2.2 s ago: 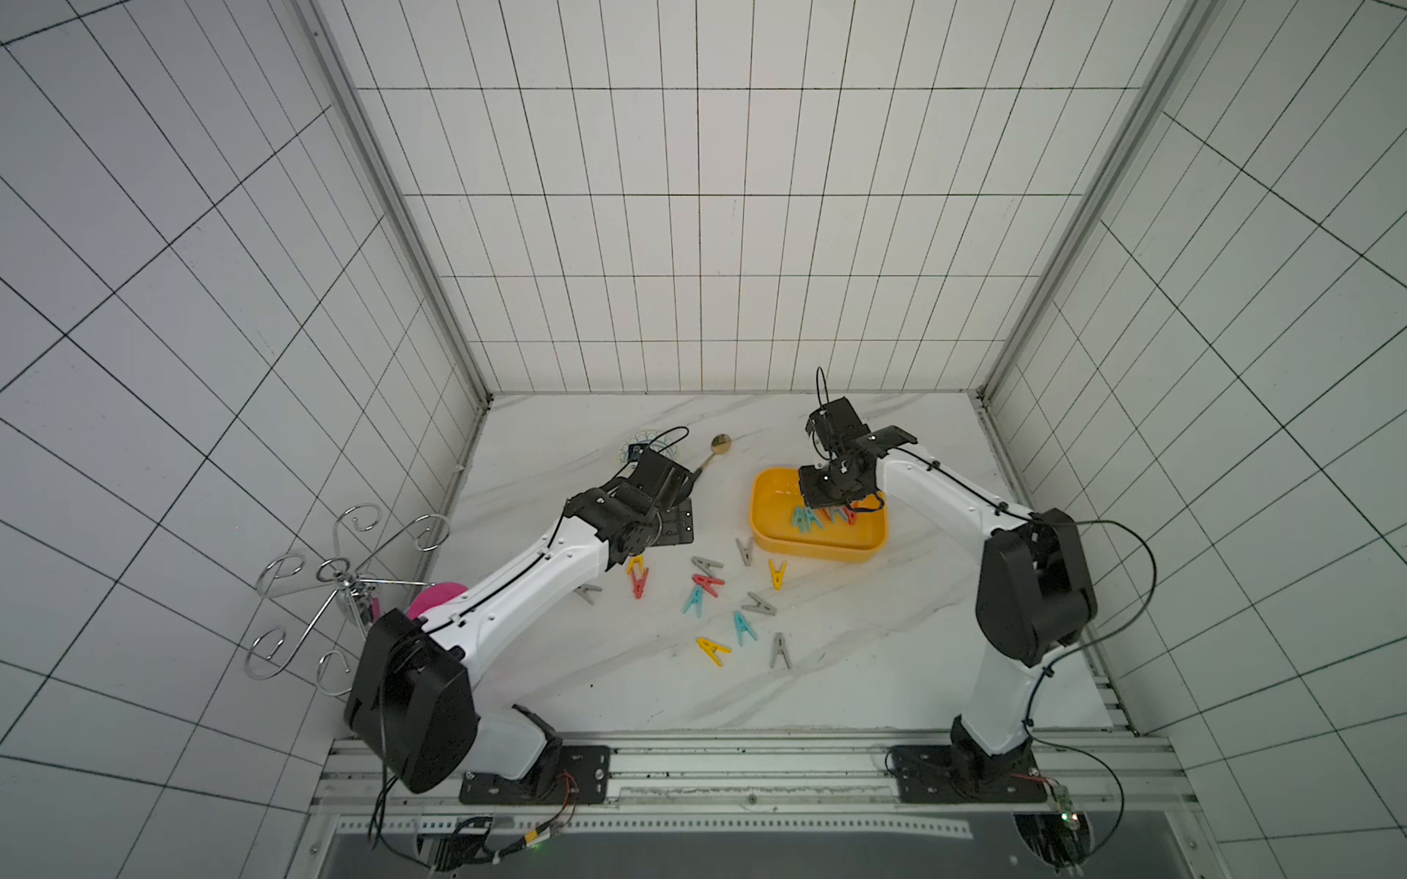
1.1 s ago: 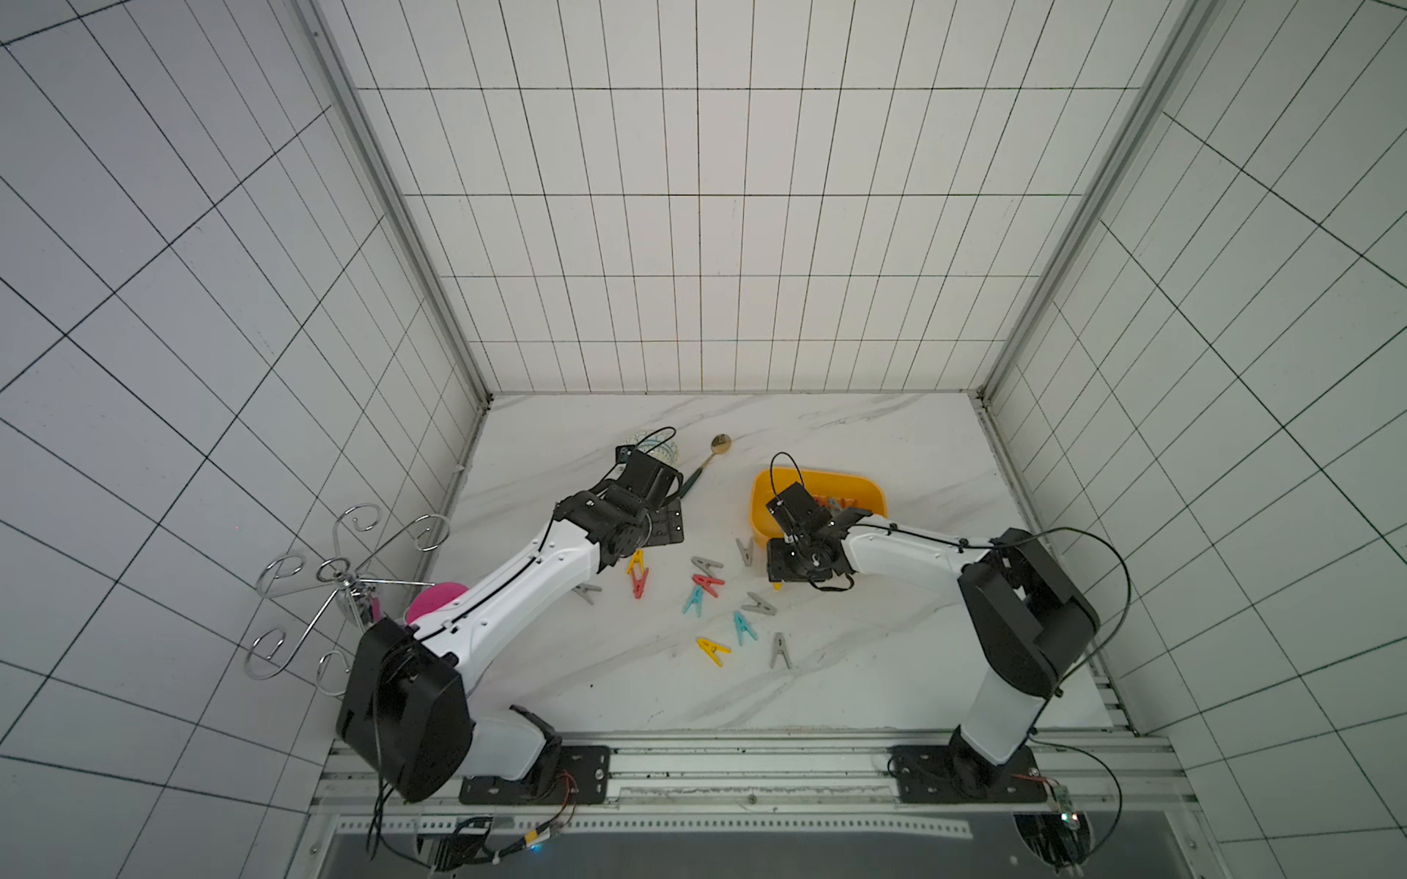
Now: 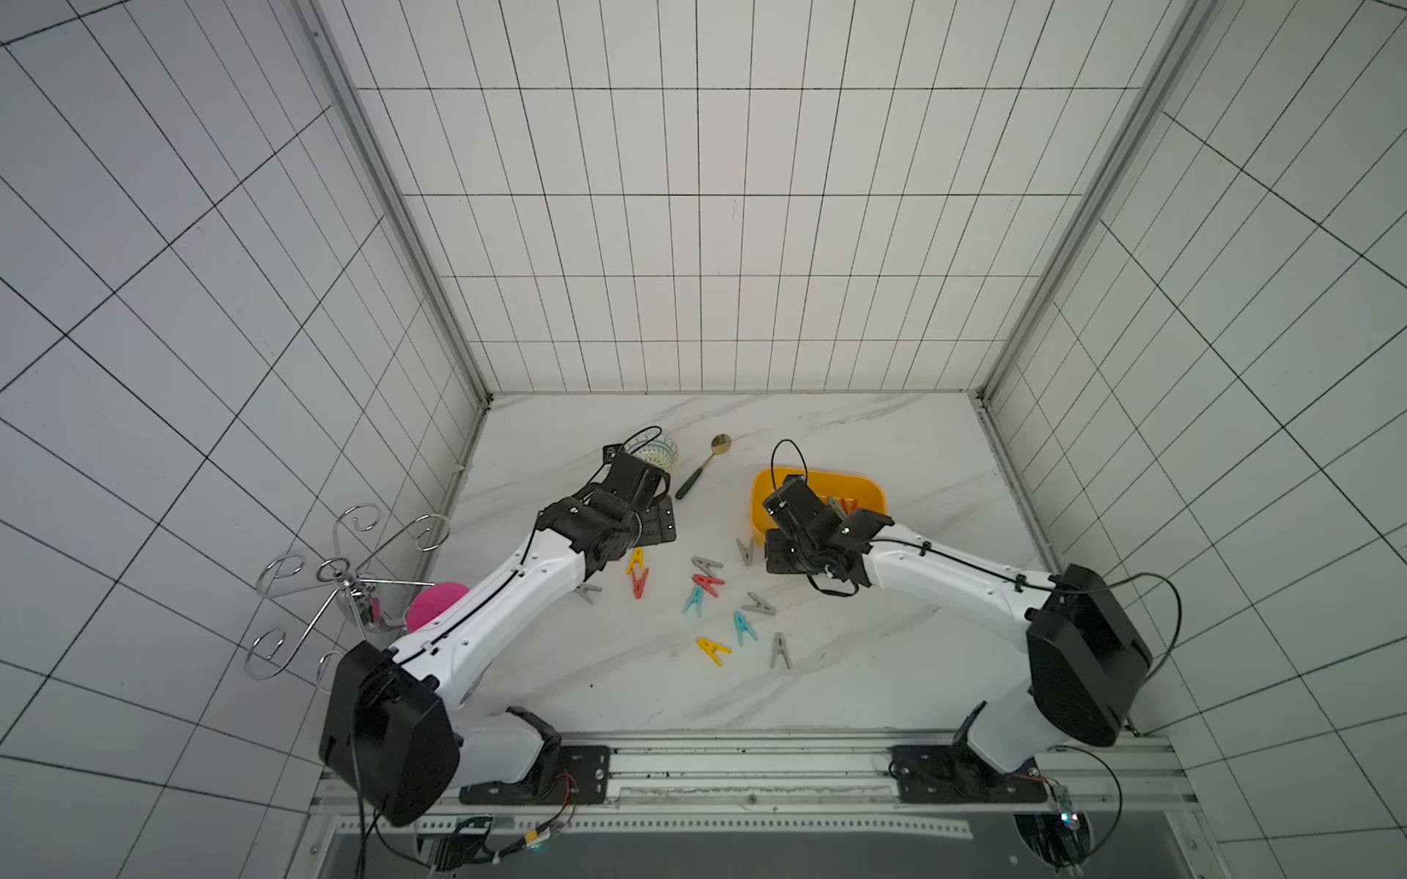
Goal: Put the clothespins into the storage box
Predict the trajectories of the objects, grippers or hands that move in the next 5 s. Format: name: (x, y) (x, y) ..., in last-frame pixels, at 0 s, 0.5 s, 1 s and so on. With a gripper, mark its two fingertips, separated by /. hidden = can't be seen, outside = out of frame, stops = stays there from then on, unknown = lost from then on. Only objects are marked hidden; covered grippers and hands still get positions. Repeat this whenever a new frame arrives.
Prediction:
robot's right gripper: (774, 551)/(787, 551) (799, 490)/(811, 490) (794, 500)/(811, 499) (796, 499)/(820, 498) (785, 620)/(807, 614) (778, 648)/(792, 644) (773, 652)/(784, 649) (777, 645)/(793, 641) (782, 663)/(797, 659) (785, 665)/(792, 663) (802, 641)/(805, 640)

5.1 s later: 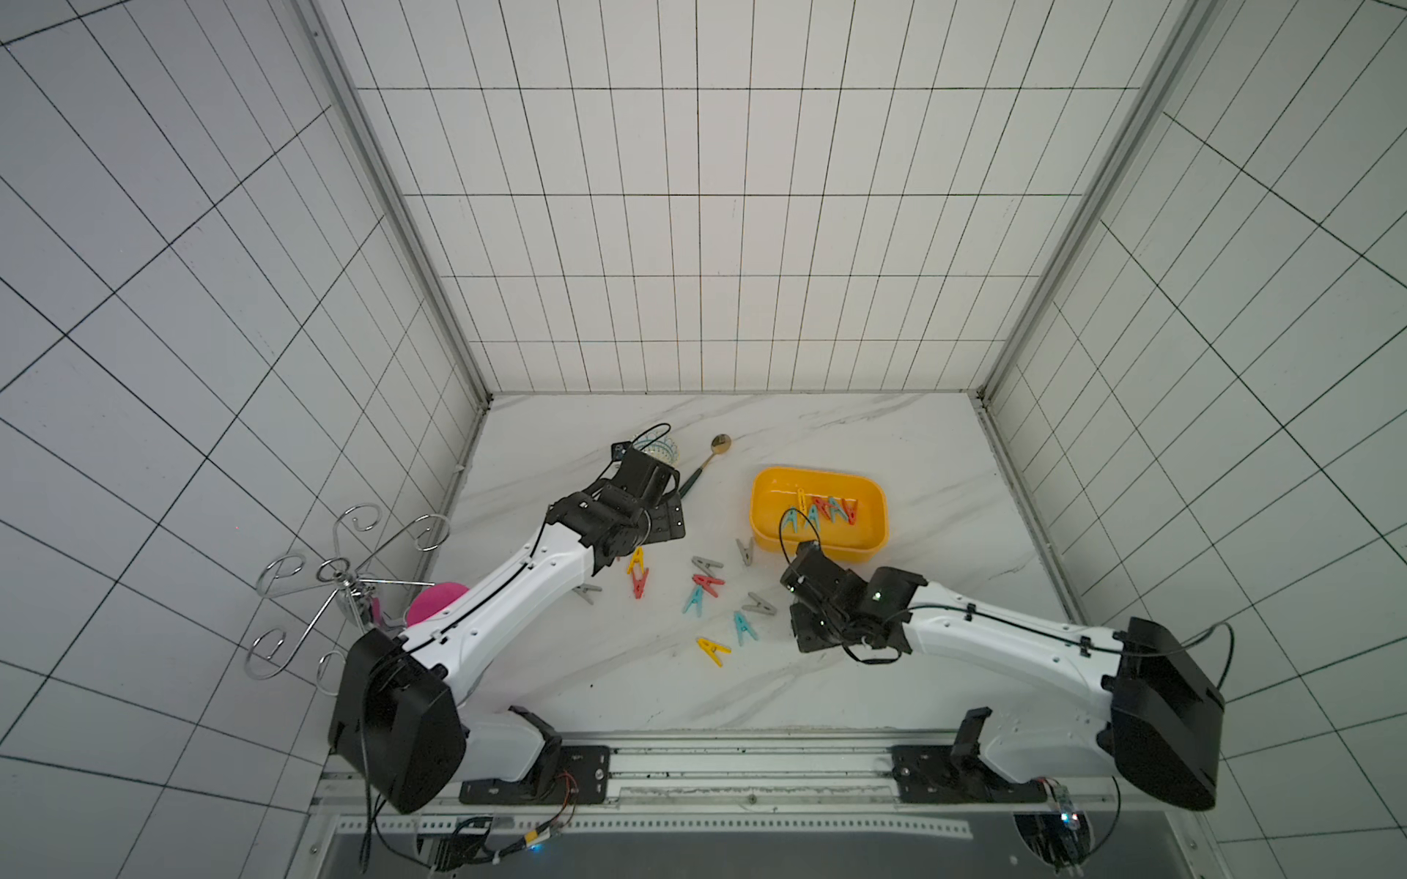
robot's left gripper: (616, 523)/(671, 514) (644, 535)/(700, 532) (648, 538)/(703, 536) (647, 538)/(702, 536) (642, 537)/(697, 535) (629, 535)/(685, 530) (619, 537)/(675, 529) (617, 537)/(674, 529) (616, 537)/(672, 529) (619, 536)/(675, 529) (630, 531)/(686, 524)
robot's right gripper: (806, 626)/(809, 625) (816, 510)/(819, 510) (803, 505)/(806, 505) (787, 505)/(792, 505) (781, 502)/(791, 502) (753, 548)/(774, 544) (745, 560)/(768, 558) (747, 554)/(758, 554) (746, 539)/(753, 538) (793, 497)/(800, 497) (859, 511)/(866, 512)

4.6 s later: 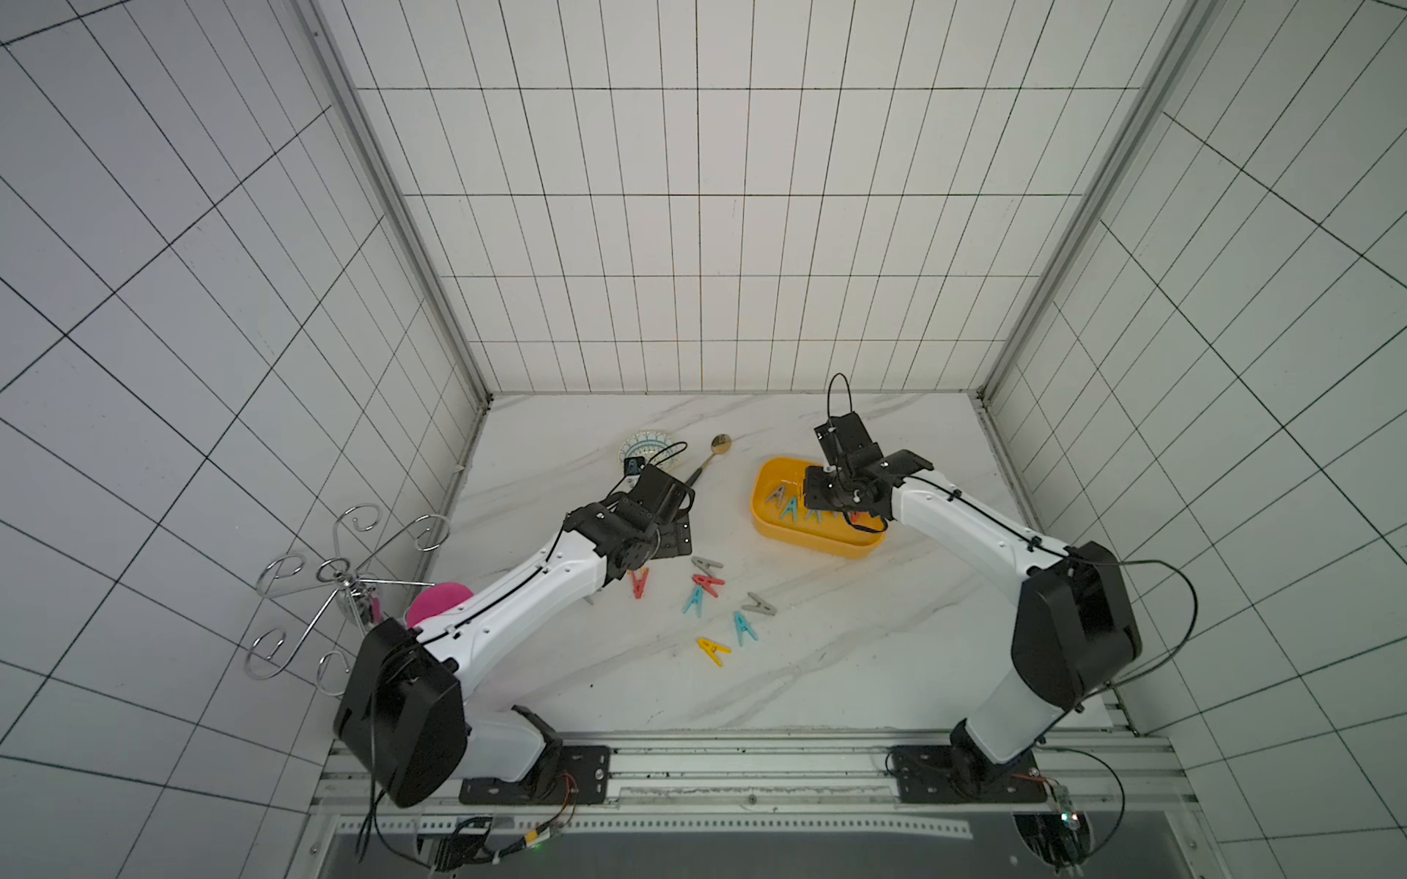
robot's left gripper: (621, 537)/(676, 530) (631, 531)/(687, 524) (652, 550)/(707, 548) (694, 604)/(735, 609) (727, 628)/(742, 631) (740, 631)/(744, 631) (750, 609)/(751, 609) (753, 552)/(753, 552) (760, 535)/(761, 535) (766, 519)/(766, 519) (758, 517)/(762, 517)
robot's right gripper: (812, 492)/(820, 493) (860, 514)/(868, 516) (856, 510)/(875, 512) (845, 522)/(865, 523) (847, 528)/(867, 530) (849, 528)/(869, 530) (870, 522)/(894, 527) (872, 535)/(887, 539) (868, 532)/(878, 534) (865, 540)/(879, 542) (869, 527)/(886, 531)

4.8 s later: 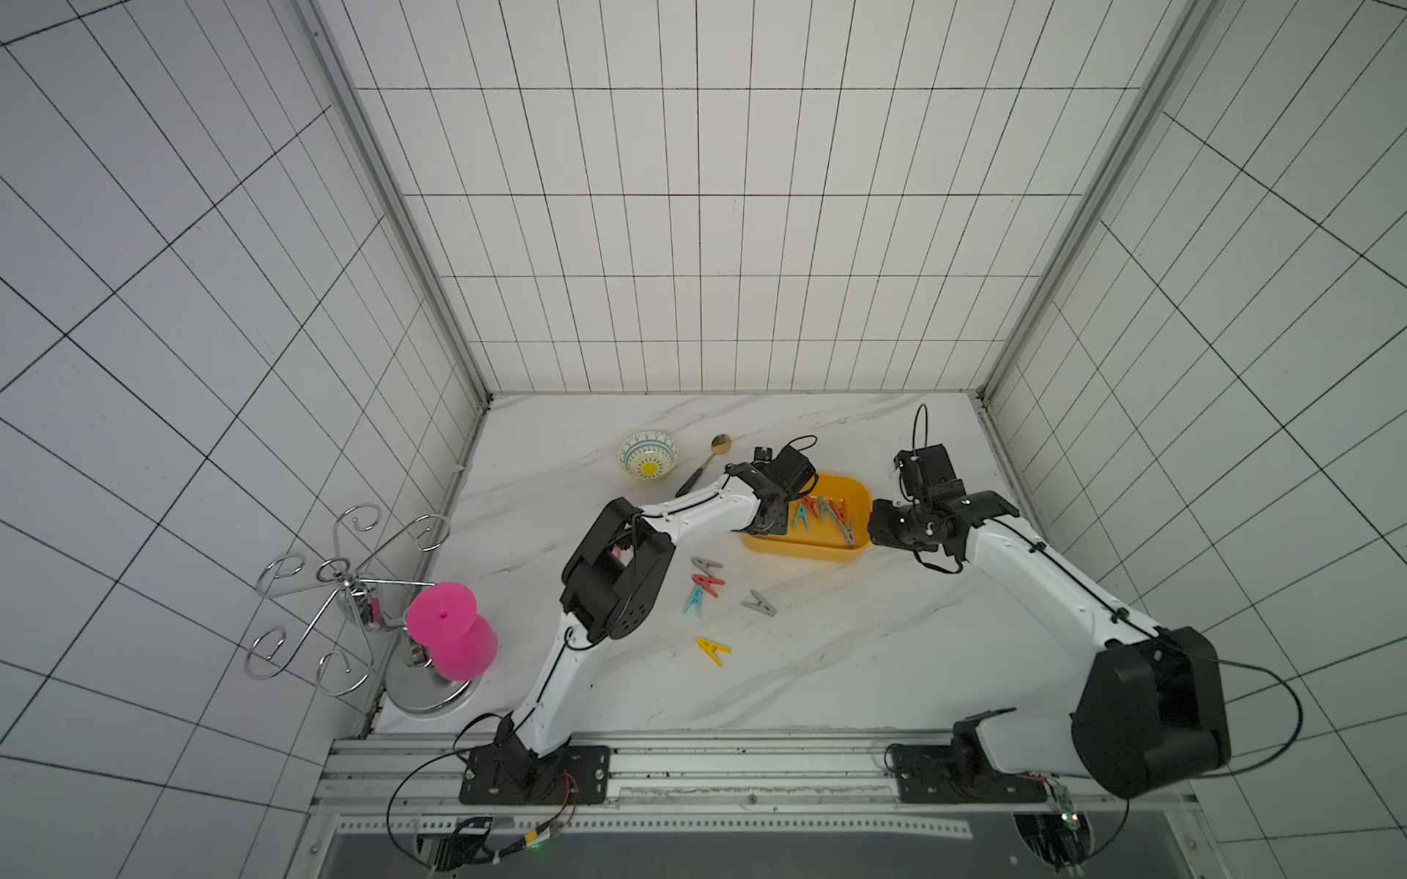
yellow storage box: (805, 514) (805, 514) (805, 514) (805, 514) (805, 514) (805, 514) (805, 514) (805, 514) (805, 519) (805, 524) (805, 545)
gray clothespin: (846, 532) (846, 532) (846, 532) (846, 532) (846, 532) (846, 532) (846, 532) (846, 532) (847, 535) (848, 538) (846, 565)
robot's left gripper: (757, 519)/(757, 519) (752, 513)/(765, 515) (726, 532)/(753, 536) (724, 609)/(751, 620) (733, 608)/(763, 621) (743, 601)/(766, 610) (763, 605)/(764, 605) (770, 580)/(771, 580) (766, 519)/(766, 519) (771, 523)/(771, 523) (773, 544)/(773, 544)
robot's right gripper: (869, 527)/(886, 530) (868, 529)/(888, 533) (871, 532)/(893, 536) (859, 546)/(882, 549) (860, 546)/(884, 549) (862, 546)/(886, 548) (862, 545)/(887, 548) (864, 547)/(892, 550) (863, 528)/(884, 531) (866, 530)/(871, 531) (866, 559)/(876, 560)

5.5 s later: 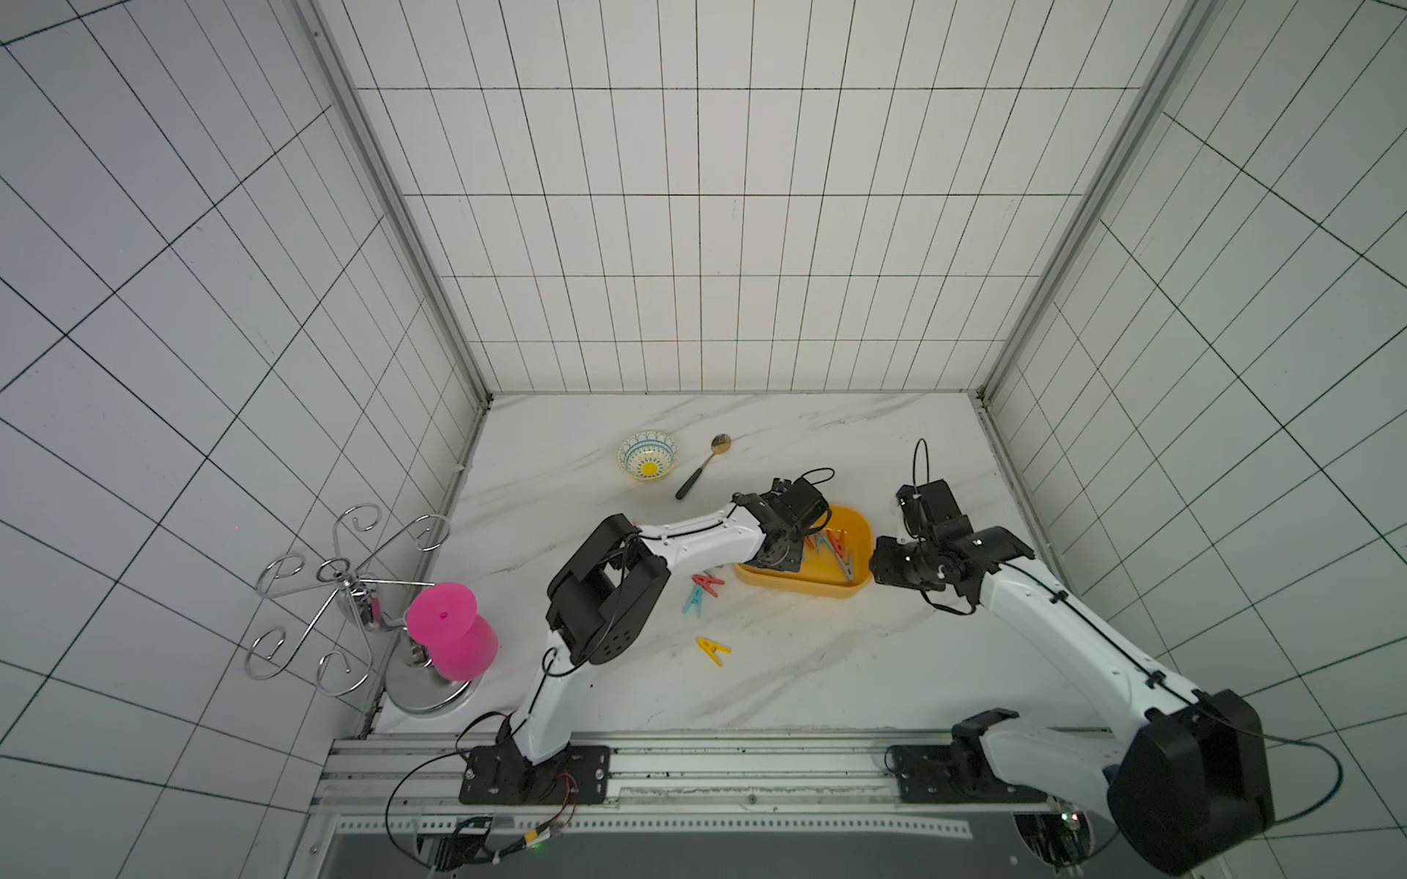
robot's left gripper: (772, 554)/(778, 555) (764, 521)/(787, 525) (693, 591)/(725, 594) (696, 648)/(725, 648) (704, 655)/(725, 653) (707, 656)/(720, 655) (718, 656)/(720, 655) (743, 629)/(743, 629) (763, 536)/(763, 536) (762, 538)/(766, 539) (749, 520)/(763, 522)

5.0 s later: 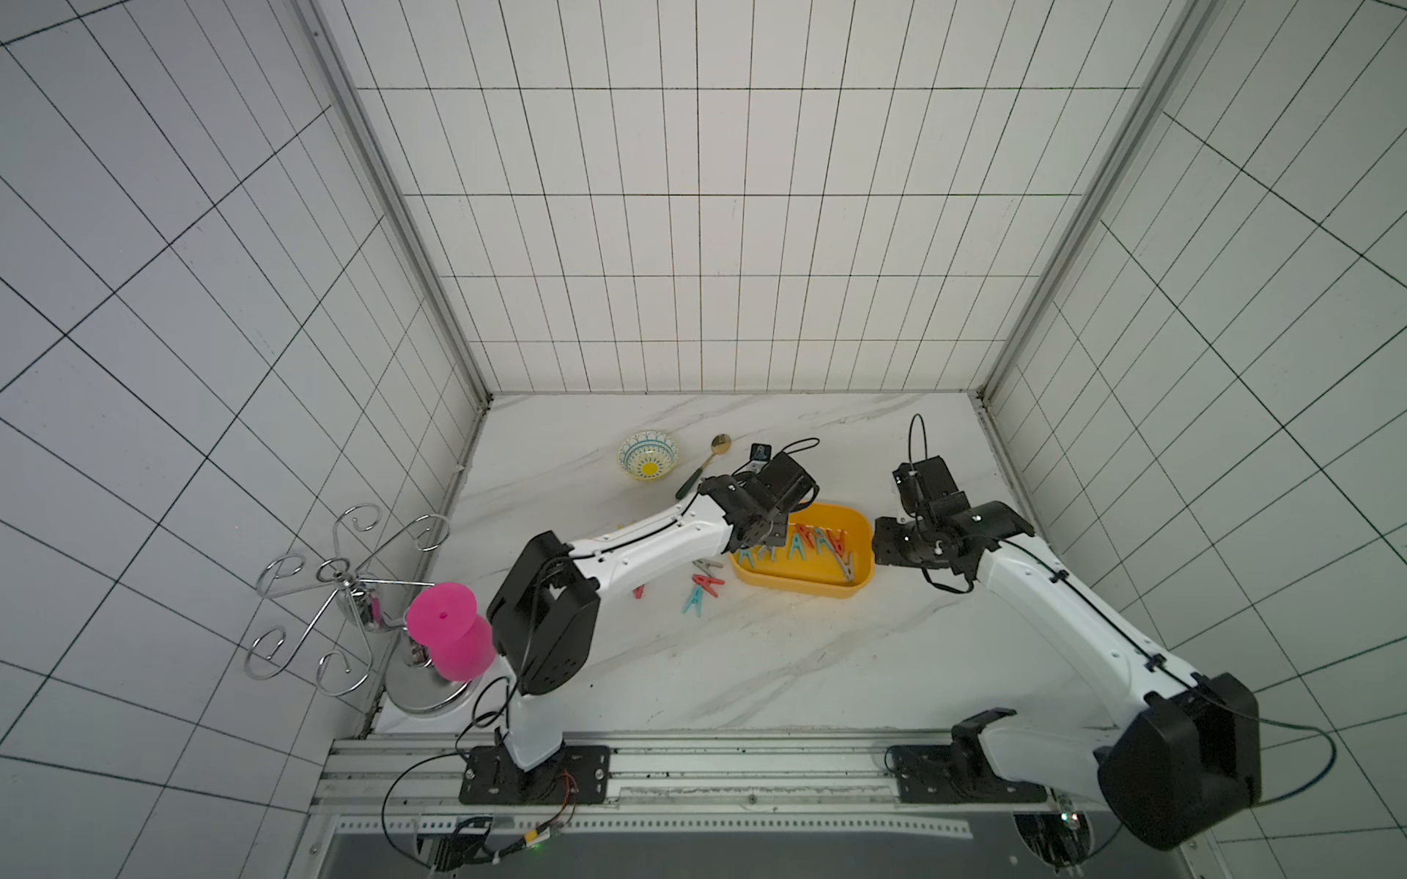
teal clothespin: (693, 600) hidden hidden hidden hidden hidden hidden hidden (759, 549) hidden hidden
robot's left gripper: (749, 520)/(763, 522) (683, 596)/(696, 598) (695, 611)/(705, 611) (699, 611)/(702, 611) (714, 578)/(714, 578) (768, 536)/(768, 536) (757, 542)/(771, 544) (716, 545)/(738, 547) (689, 593)/(713, 593) (700, 599)/(723, 598) (706, 591)/(716, 590)

